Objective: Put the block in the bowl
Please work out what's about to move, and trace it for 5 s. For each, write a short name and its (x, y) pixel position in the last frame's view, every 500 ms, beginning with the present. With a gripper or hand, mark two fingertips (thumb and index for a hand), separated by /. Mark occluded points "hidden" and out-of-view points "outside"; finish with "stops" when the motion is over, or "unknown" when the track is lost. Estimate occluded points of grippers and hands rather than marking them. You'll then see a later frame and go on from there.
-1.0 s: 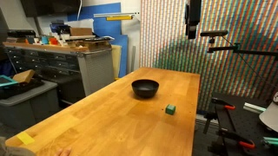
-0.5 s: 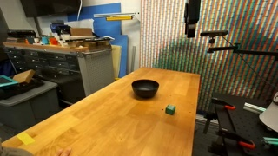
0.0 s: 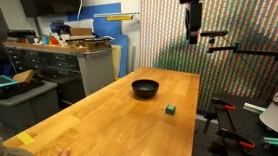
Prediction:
green block: (170, 110) (170, 110) (170, 110) (170, 110) (170, 110) (170, 110) (170, 110) (170, 109) (166, 106) (160, 86) (155, 77)
human hand: (60, 150)/(70, 148) (60, 150)/(70, 148) (60, 150)/(70, 148) (69, 153)/(84, 151) (78, 154)/(98, 154) outside outside outside outside outside outside
gripper: (189, 39)/(192, 44) (193, 55)/(194, 65) (190, 73)/(185, 85) (187, 87)/(180, 98) (182, 94)/(176, 106) (177, 99)/(172, 110) (173, 103)/(167, 114) (172, 108)/(167, 117) (166, 106)/(163, 111) (161, 86)/(157, 90) (157, 76)/(153, 79)

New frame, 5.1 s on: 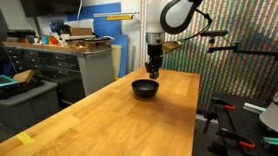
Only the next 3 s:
green block: (155, 75) hidden hidden hidden (148, 91) stops
gripper: (156, 76)/(152, 79) (150, 79)/(146, 82) (148, 87)/(144, 90) (148, 85)/(142, 91) (145, 76)/(137, 82) (147, 66)/(138, 72) (148, 60)/(139, 65)

